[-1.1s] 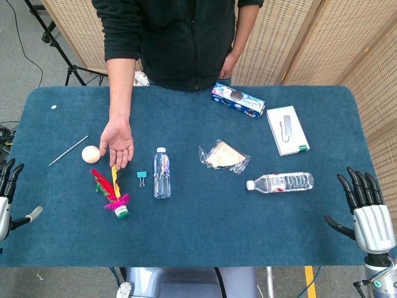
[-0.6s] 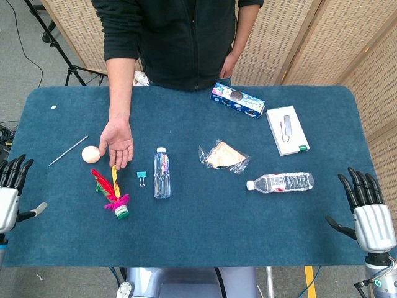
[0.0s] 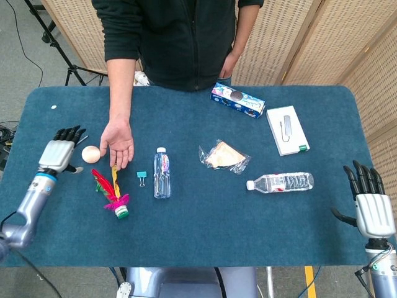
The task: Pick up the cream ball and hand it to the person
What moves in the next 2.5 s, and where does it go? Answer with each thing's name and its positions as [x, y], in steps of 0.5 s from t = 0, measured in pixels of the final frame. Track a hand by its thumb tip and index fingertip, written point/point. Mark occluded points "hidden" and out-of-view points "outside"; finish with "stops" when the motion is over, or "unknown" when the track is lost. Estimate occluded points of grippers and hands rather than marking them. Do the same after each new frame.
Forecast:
cream ball: [91, 154] [91, 154] [79, 150] [58, 140] [111, 151] [111, 152]
left robot hand: [82, 168]/[86, 129] [96, 166]/[99, 142] [87, 160]/[87, 140] [69, 152]/[65, 132] [116, 162]/[119, 143] [100, 161]/[98, 125]

